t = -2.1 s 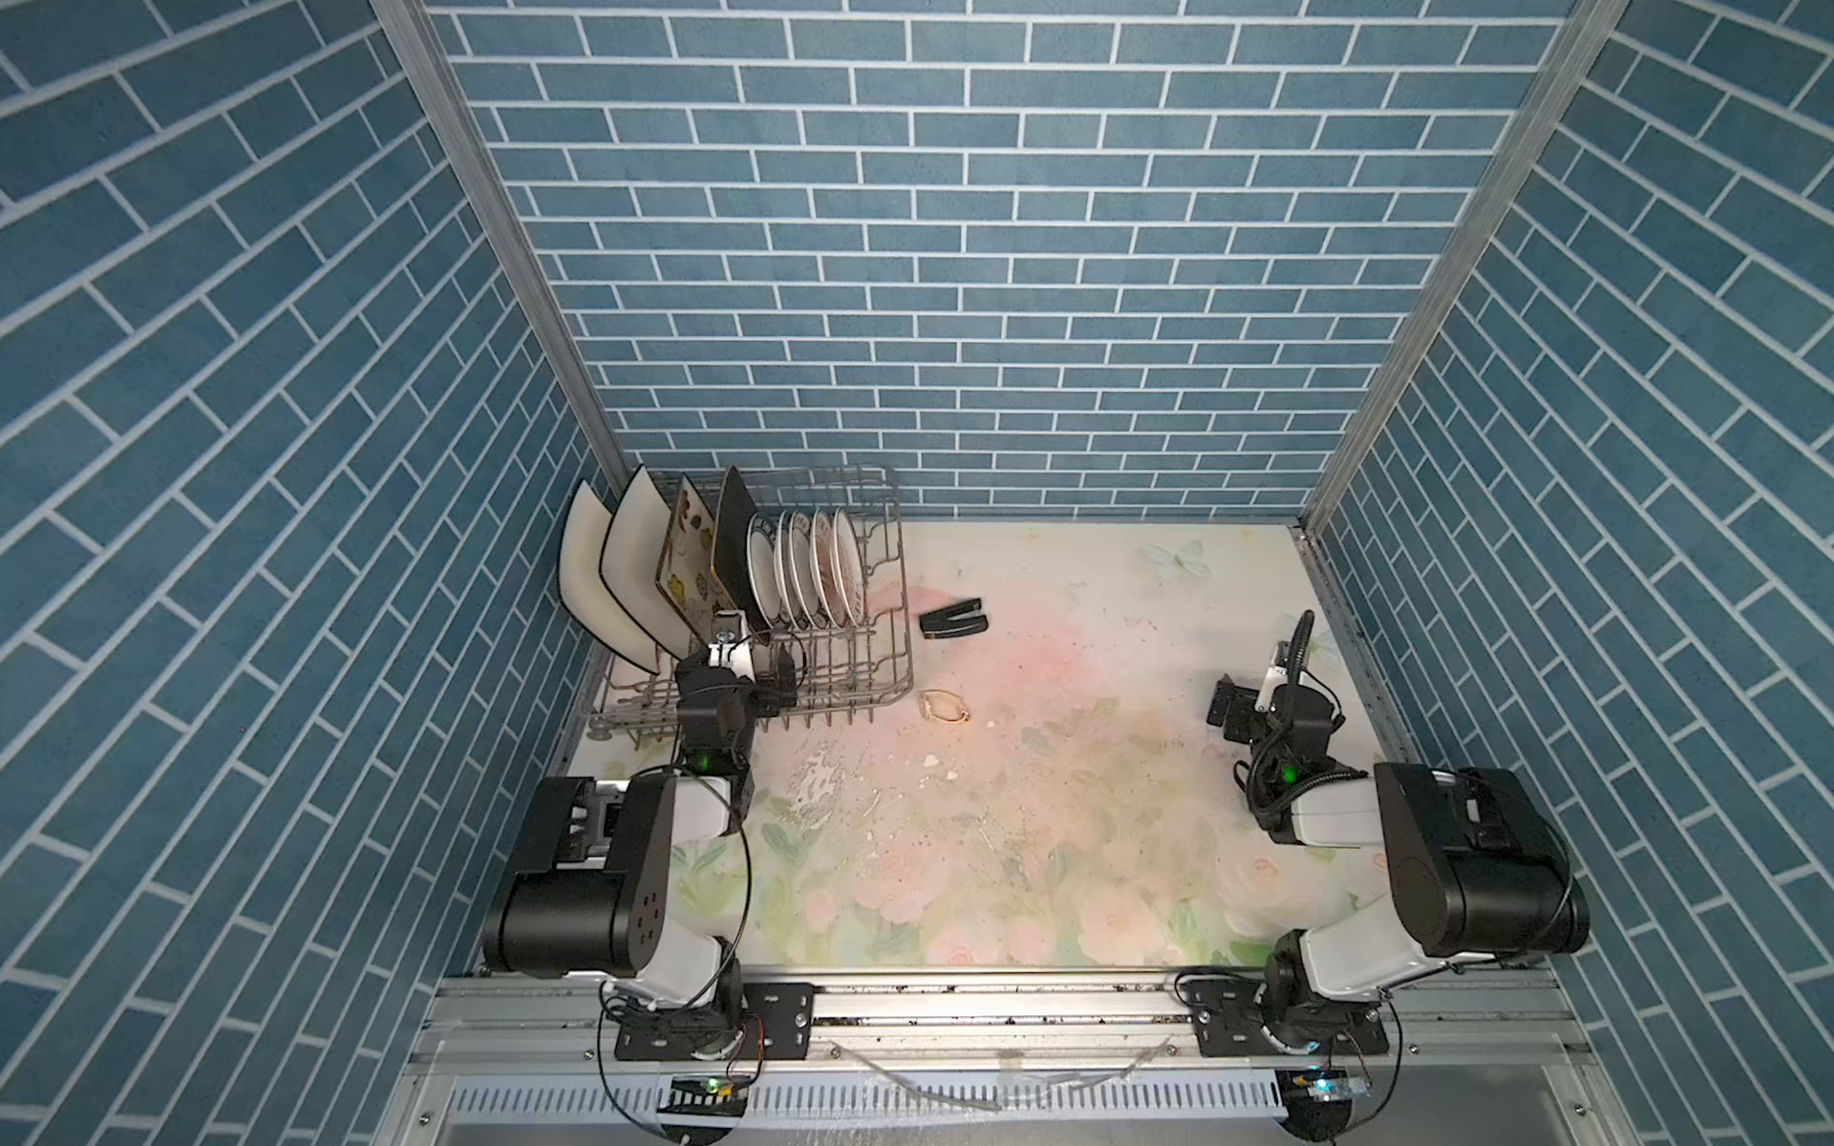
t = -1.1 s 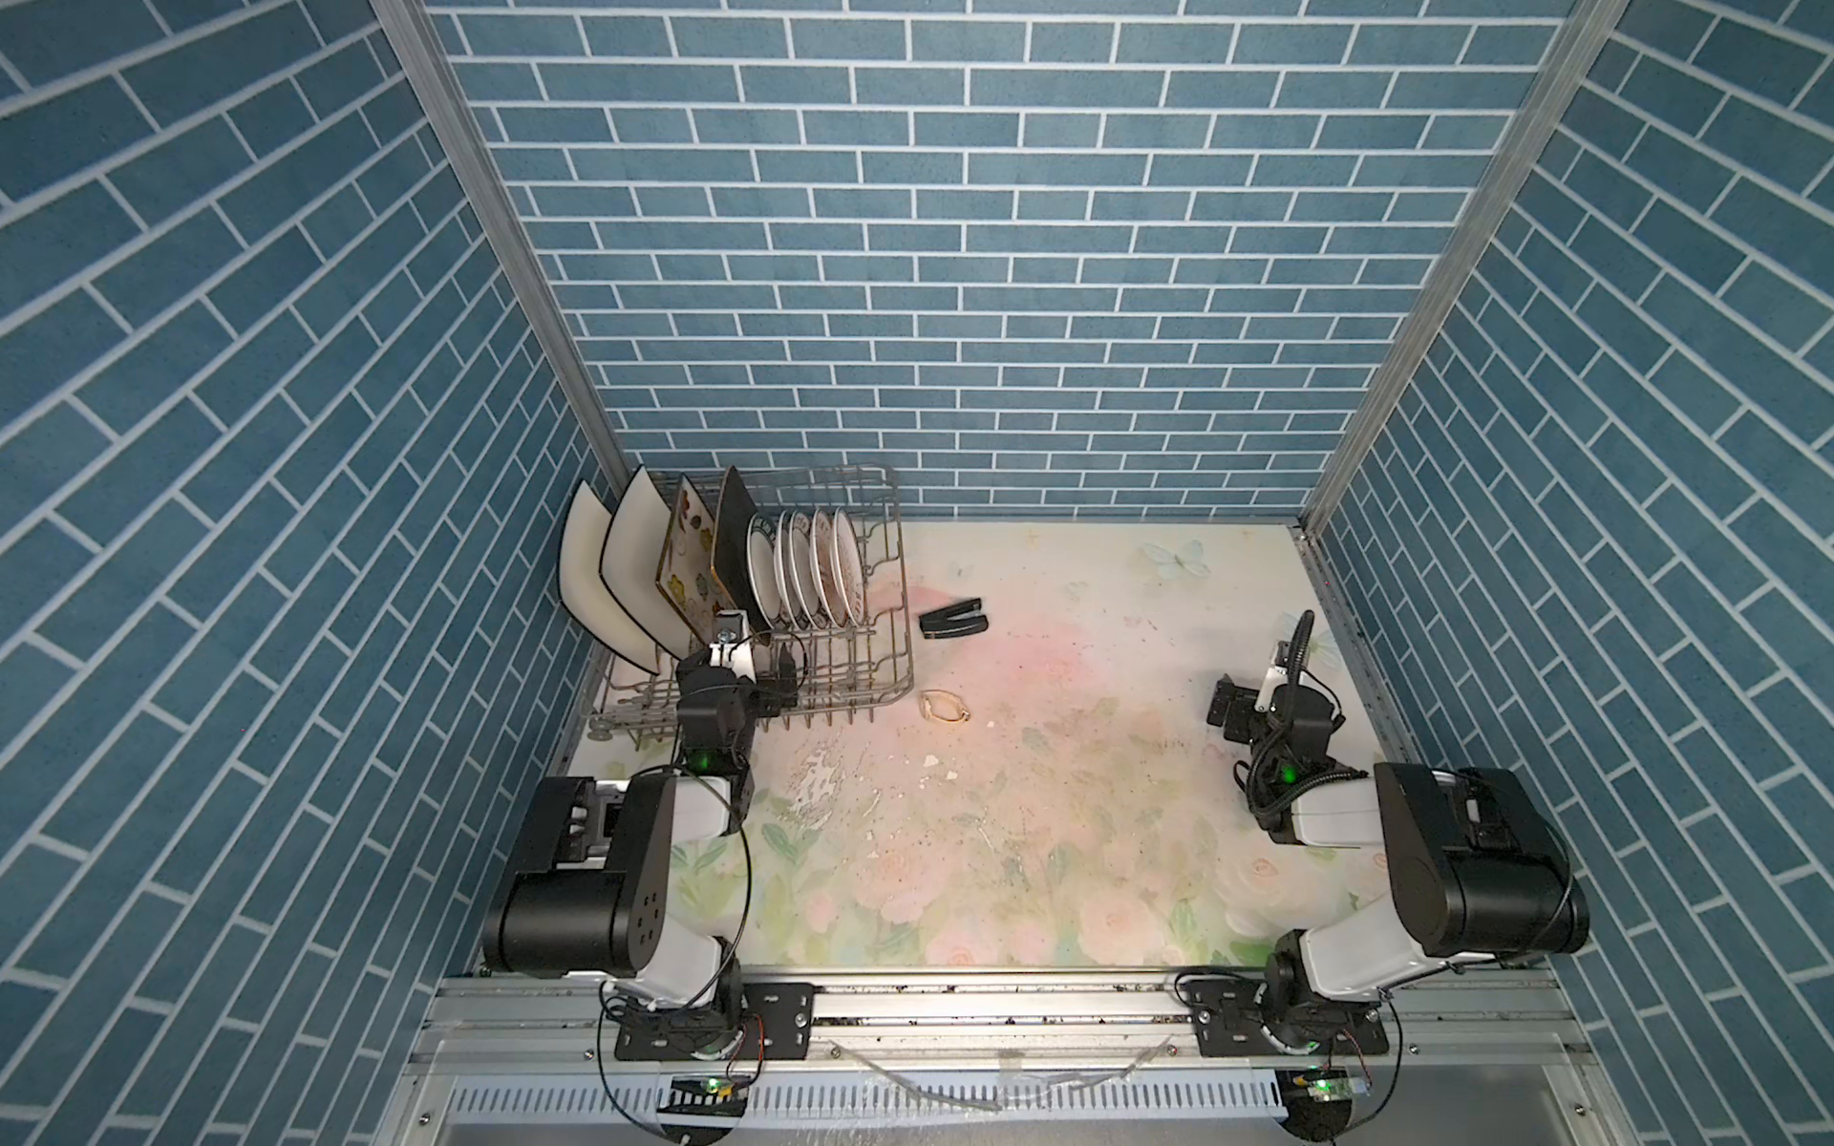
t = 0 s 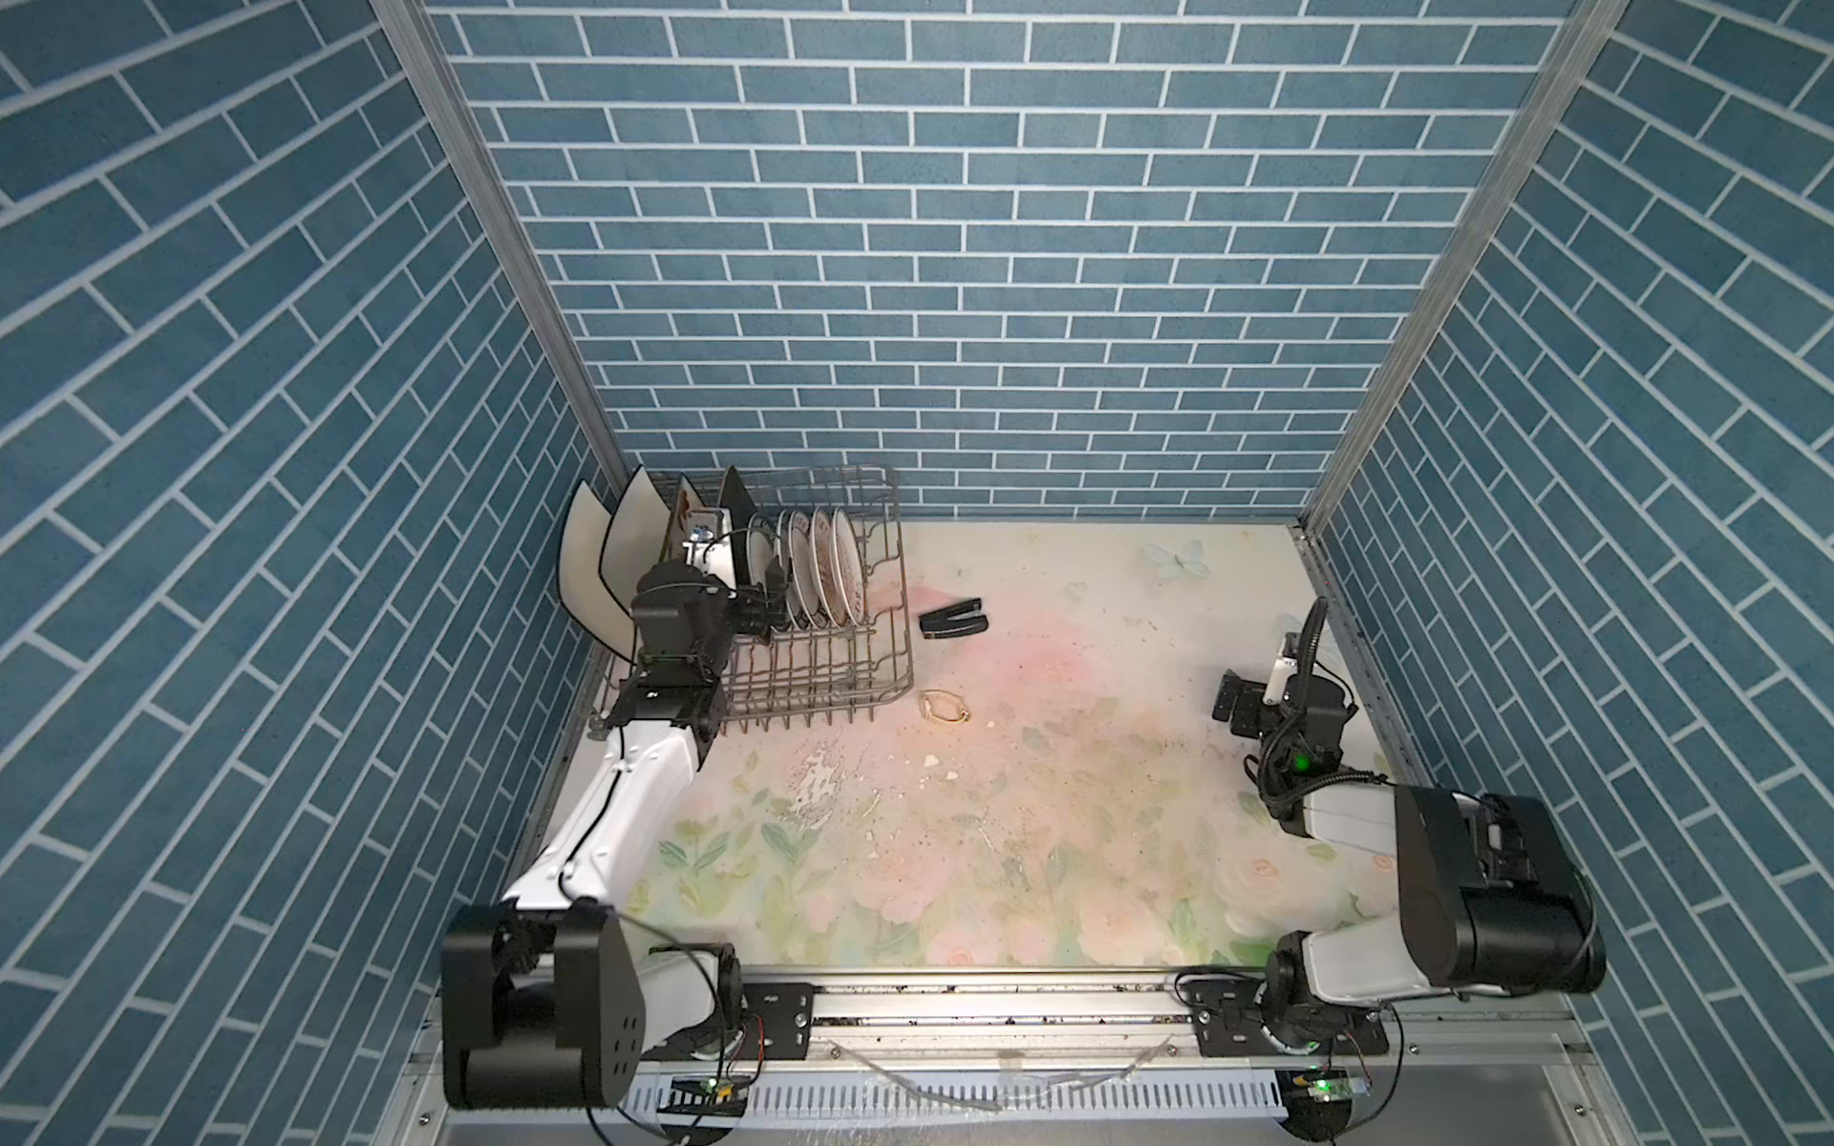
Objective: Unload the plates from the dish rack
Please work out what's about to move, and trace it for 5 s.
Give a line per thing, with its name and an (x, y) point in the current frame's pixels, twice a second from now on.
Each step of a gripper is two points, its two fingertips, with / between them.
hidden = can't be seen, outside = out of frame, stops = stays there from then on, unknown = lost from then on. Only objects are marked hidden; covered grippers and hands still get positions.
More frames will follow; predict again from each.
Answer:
white plate with orange sunburst: (848, 567) (848, 567) (848, 567) (848, 567) (848, 567) (848, 567) (849, 567) (852, 564) (856, 560) (873, 561) (910, 658)
robot's left gripper: (699, 558)/(777, 563) (688, 583)/(776, 607) (684, 705)/(771, 738) (706, 740)/(782, 788) stops
robot's right gripper: (1231, 675)/(1301, 688) (1225, 546)/(1288, 549) (1048, 483)/(1103, 464) (878, 535)/(920, 516) (850, 567)/(888, 554) (833, 581)/(863, 569) (833, 573)/(850, 567) (842, 567)/(848, 565) (852, 569)/(855, 568) (870, 548)/(873, 547) (947, 636)/(950, 633)

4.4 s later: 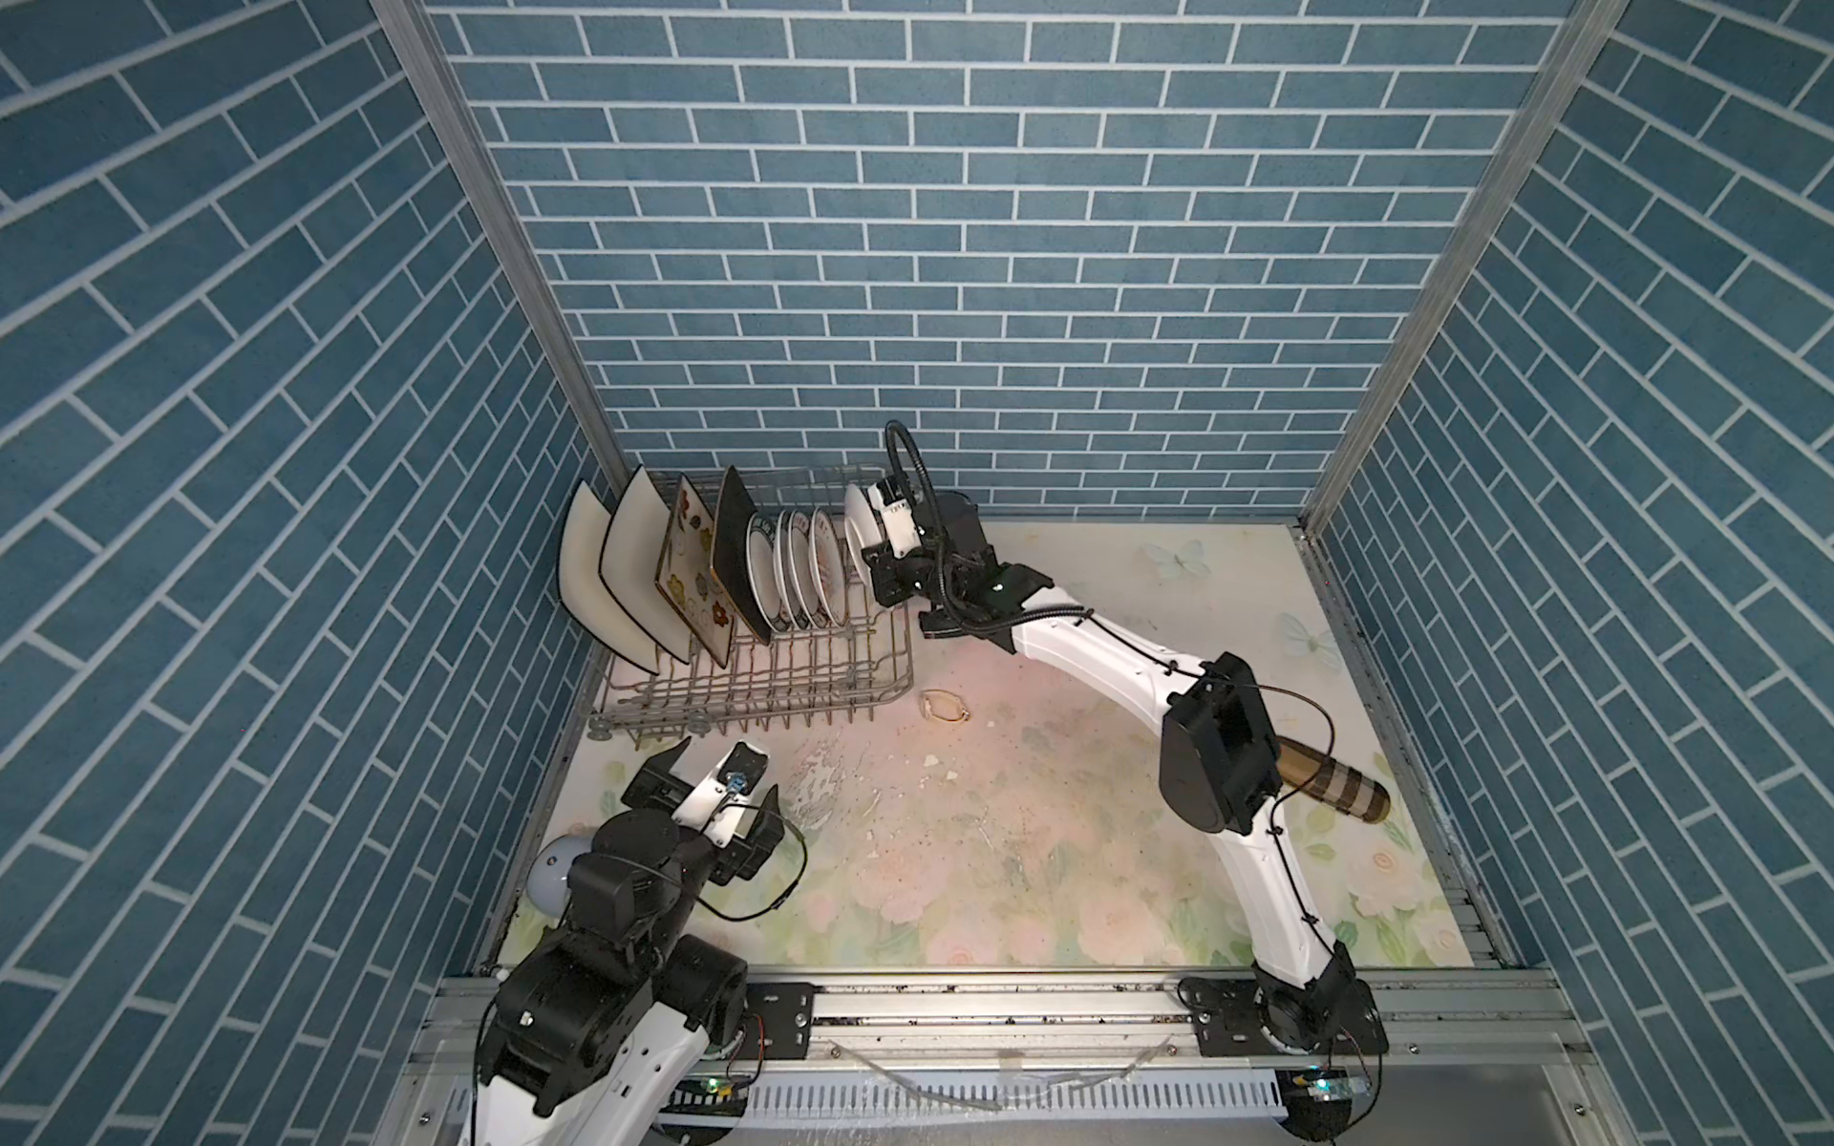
white plate with orange sunburst: (865, 541) (903, 639) (940, 736) (937, 780) (936, 804) stops
robot's right gripper: (862, 553)/(865, 551) (940, 593)/(943, 590) (954, 758)/(956, 753) (937, 822)/(938, 818) (938, 846)/(938, 841) (937, 854)/(936, 847) (940, 869)/(938, 845) (943, 876)/(940, 845) (949, 883)/(945, 848) stops

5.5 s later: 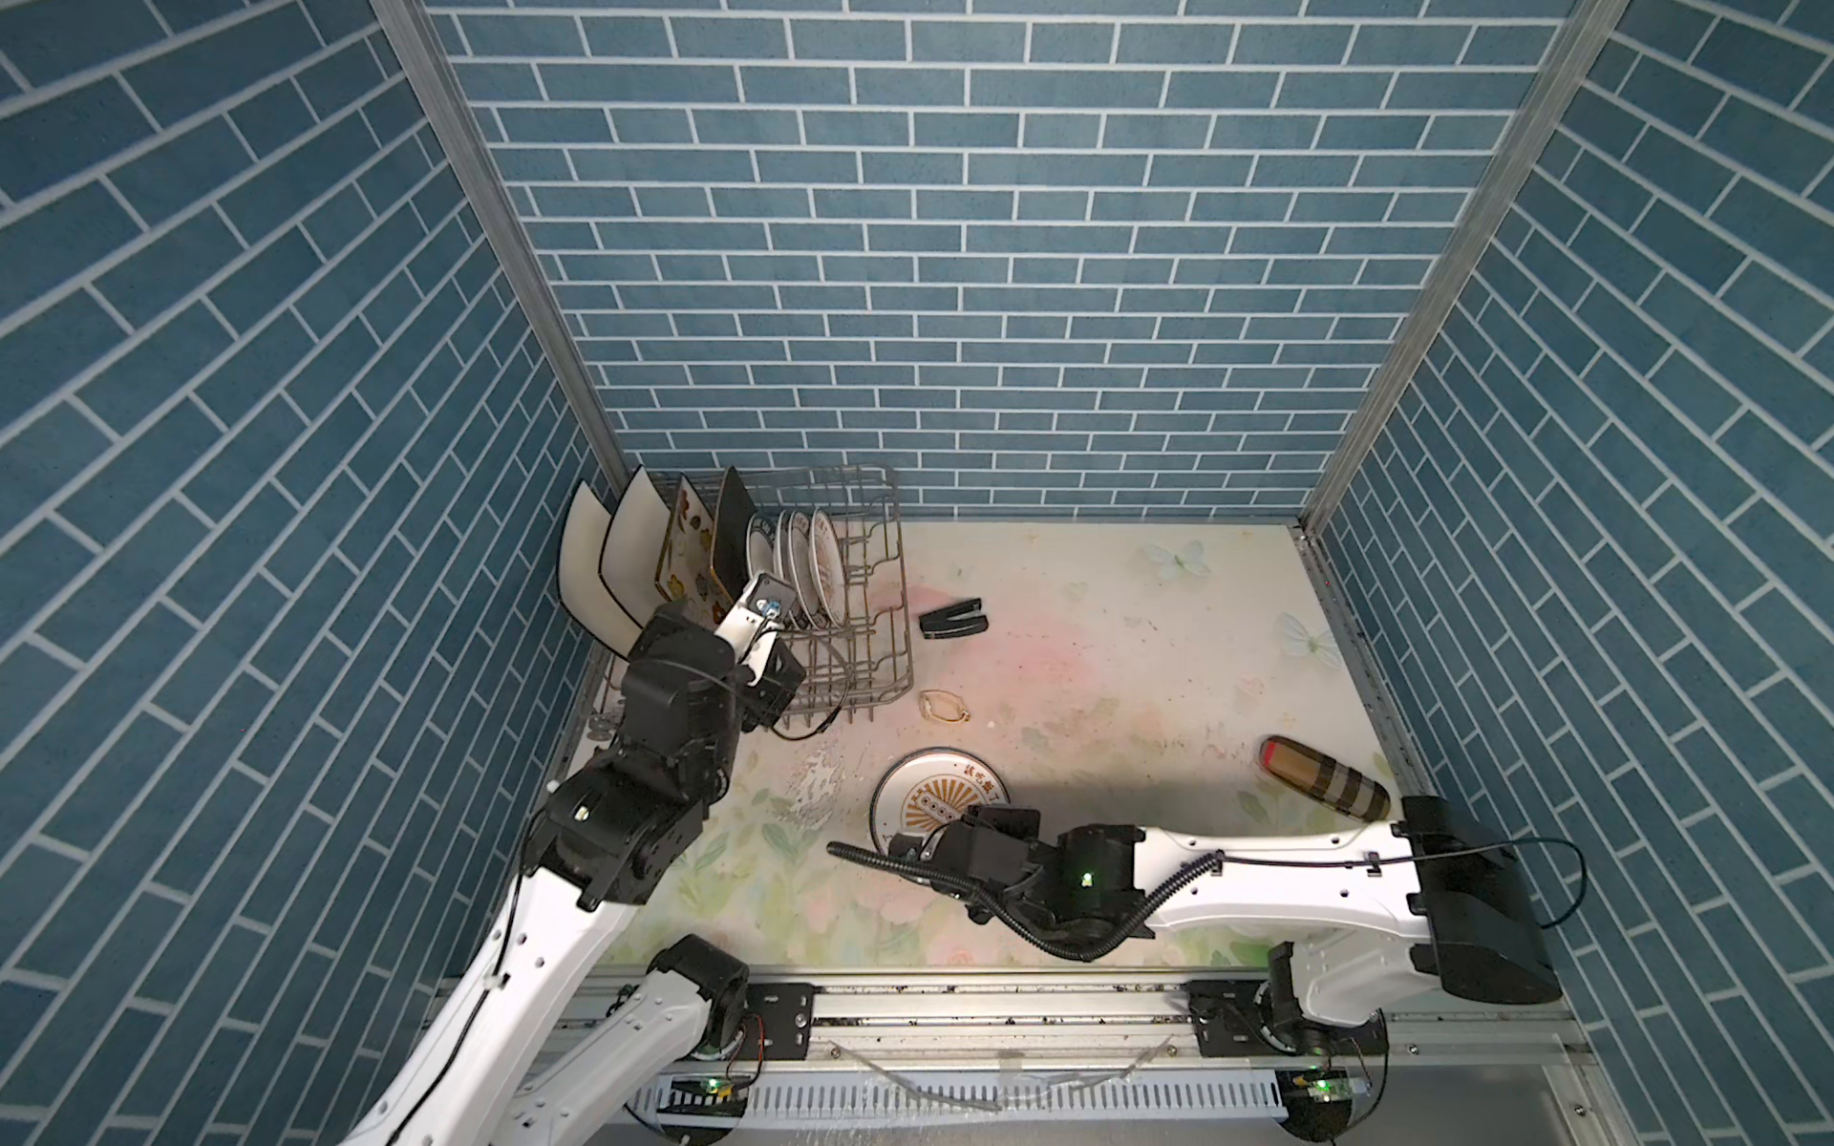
robot's left gripper: (692, 603)/(777, 645) (750, 465)/(830, 504) (779, 484)/(844, 509) (802, 510)/(853, 526) (807, 533)/(852, 546) (810, 549)/(848, 558) (816, 548)/(840, 553) (820, 547)/(832, 550) (827, 547)/(833, 549) (830, 525)/(836, 527) (827, 523)/(834, 524)
robot's right gripper: (967, 845)/(973, 808) (1055, 710)/(1124, 663) (1079, 656)/(1152, 624) (1089, 651)/(1149, 633) (1084, 656)/(1139, 641) (1072, 660)/(1123, 645) (1066, 661)/(1114, 647) (1068, 662)/(1116, 647) (1070, 659)/(1117, 645) (1080, 656)/(1128, 642) (1100, 653)/(1151, 641)

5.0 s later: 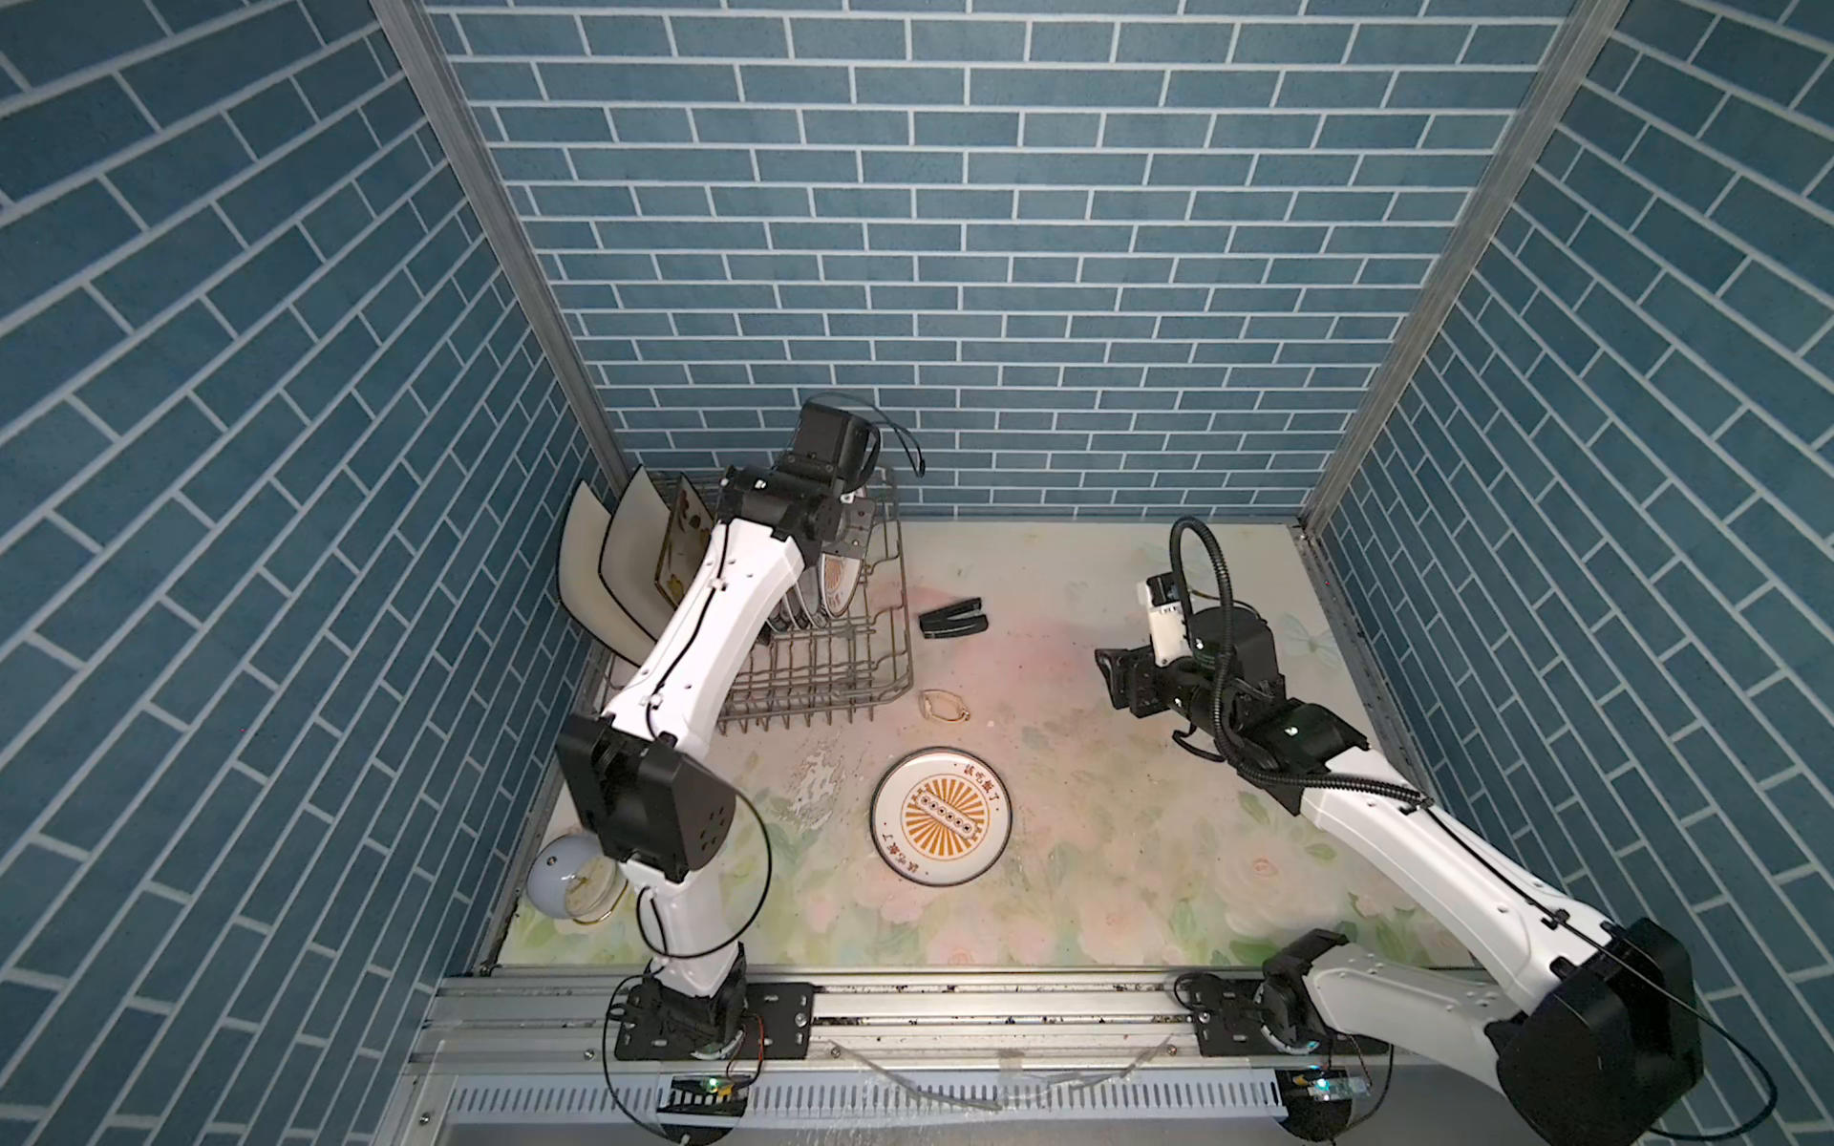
white plate with orange sunburst: (840, 553) (853, 648) (891, 735) (918, 792) (927, 803) (931, 809) stops
robot's left gripper: (827, 522)/(834, 524) (826, 634)/(833, 634) (855, 742)/(861, 741) (889, 781)/(895, 779) (906, 786)/(911, 784) (904, 802)/(915, 796) (885, 833)/(908, 824) (880, 842)/(908, 831) (875, 843)/(905, 833) (865, 847)/(897, 837) (867, 716)/(908, 718)
robot's right gripper: (1100, 653)/(1151, 640) (1085, 667)/(1130, 658) (1074, 670)/(1114, 665) (1060, 679)/(1094, 679) (1041, 697)/(1070, 701) (1013, 732)/(1040, 735) stops

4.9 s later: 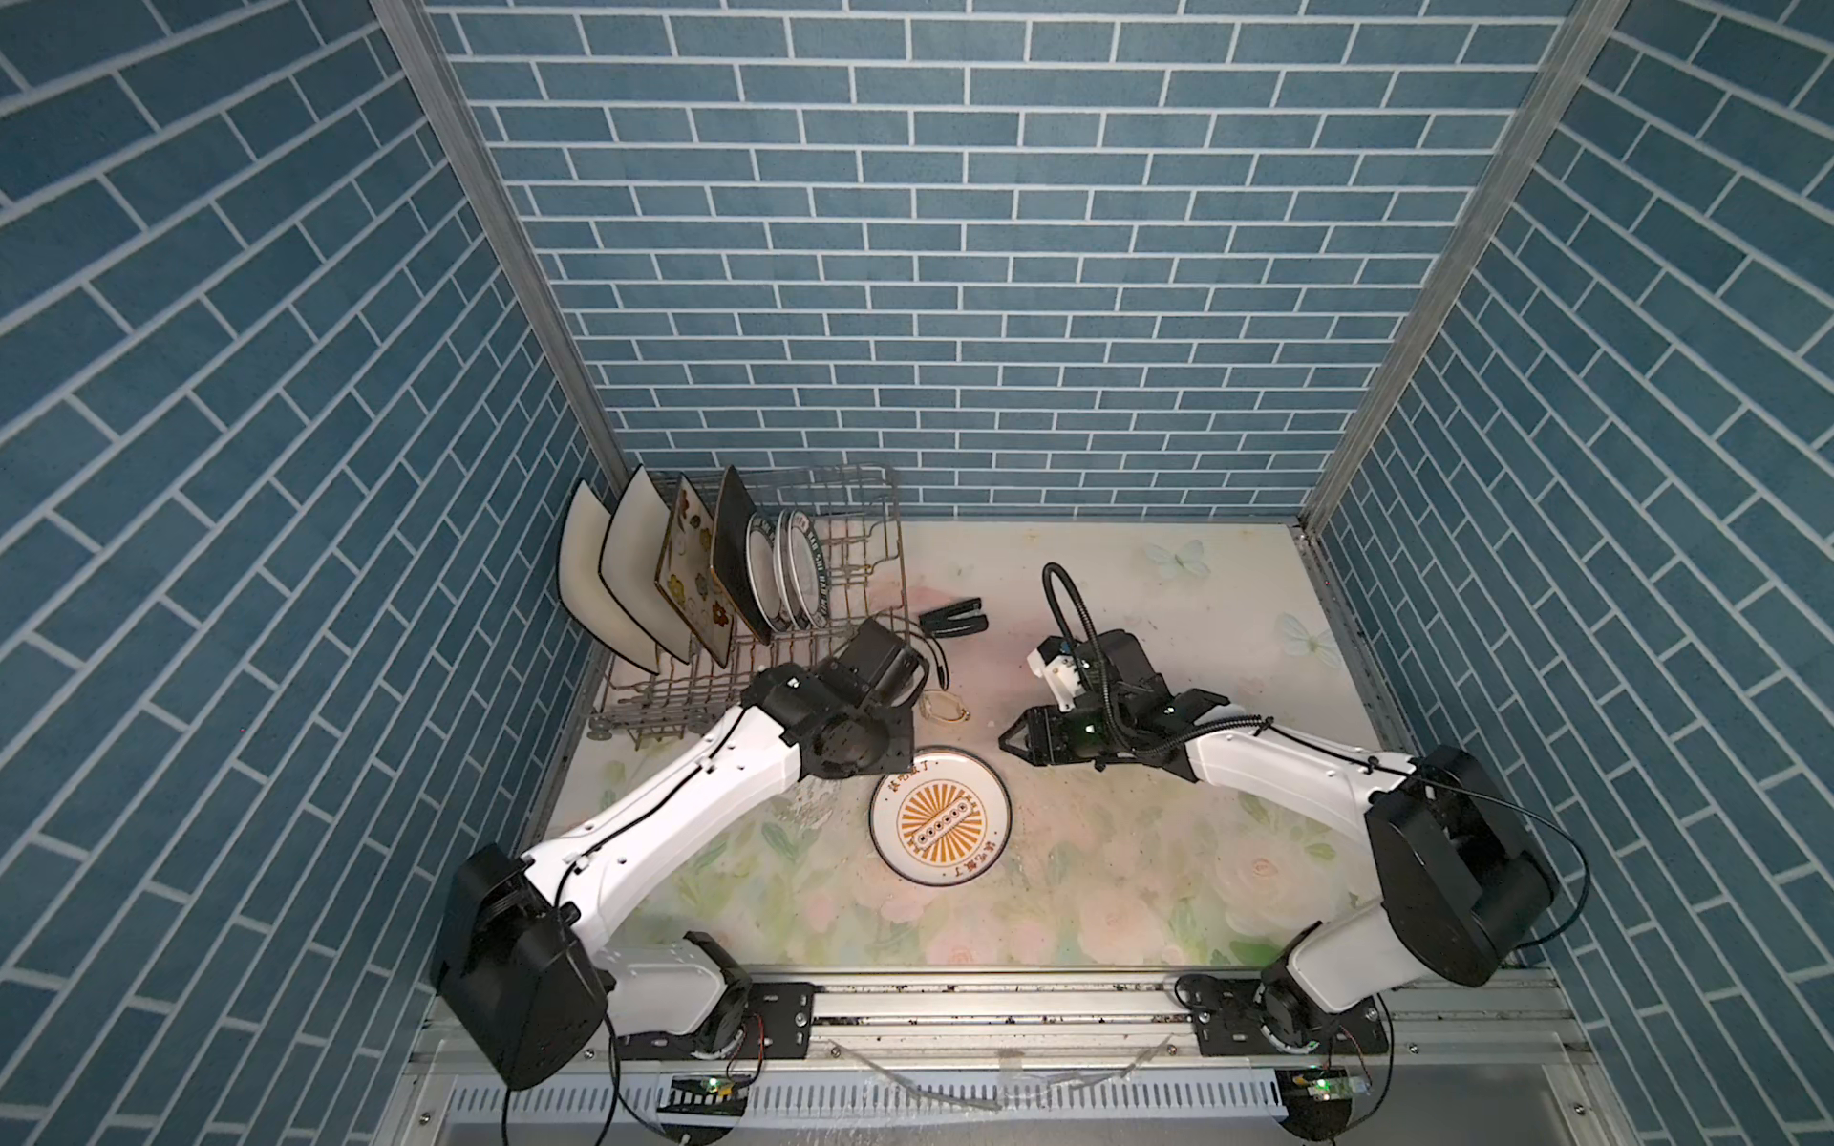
robot's left gripper: (868, 757)/(906, 755) (819, 588)/(863, 596) (811, 523)/(848, 532) (794, 503)/(829, 511) (786, 505)/(820, 511) (783, 522)/(815, 528) (790, 541)/(818, 546) (798, 544)/(816, 547) (804, 550)/(814, 552) (804, 551)/(811, 552) (806, 532)/(812, 532)
robot's right gripper: (1001, 744)/(1025, 743) (1017, 741)/(1045, 735) (1017, 732)/(1045, 724) (1005, 721)/(1033, 713) (986, 708)/(1012, 701) (984, 707)/(1009, 700) (978, 699)/(1002, 694) (980, 697)/(1004, 691) (982, 696)/(1005, 691) (991, 696)/(1015, 691) (1010, 708)/(1035, 702)

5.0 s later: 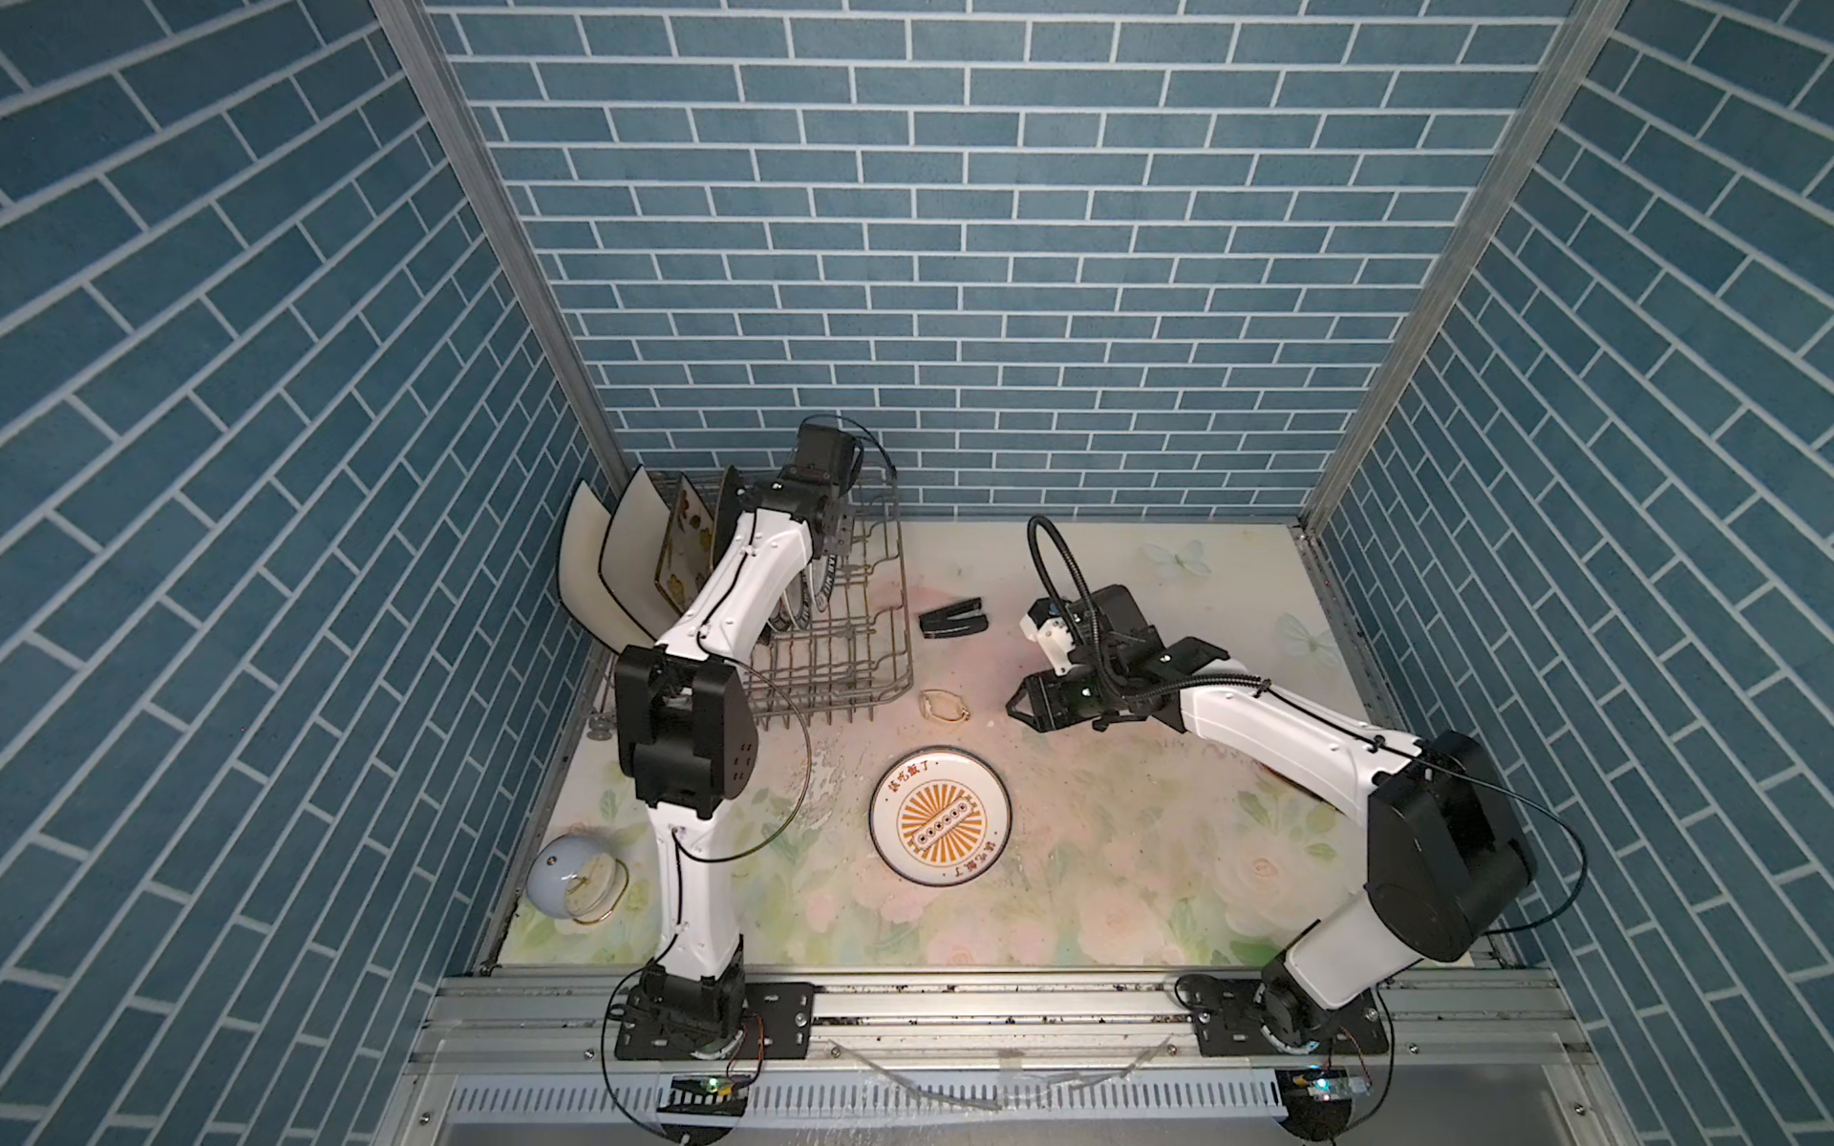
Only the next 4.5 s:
white plate with green rim: (817, 547) (840, 544) (854, 613) (871, 674) (888, 735) (906, 796) (928, 802) stops
robot's left gripper: (806, 532)/(812, 532) (818, 521)/(824, 522) (823, 596)/(829, 595) (822, 691)/(828, 690) (838, 758)/(843, 757) (869, 785)/(874, 783) (895, 790)/(900, 789) (902, 787)/(910, 786) (891, 807)/(904, 804) (884, 814)/(899, 811)
robot's right gripper: (1010, 708)/(1035, 702) (1037, 710)/(1063, 703) (1051, 704)/(1078, 697) (1063, 705)/(1089, 699) (1078, 722)/(1105, 719) (1055, 735)/(1081, 731) (1033, 747)/(1058, 743) (1024, 754)/(1050, 749) stops

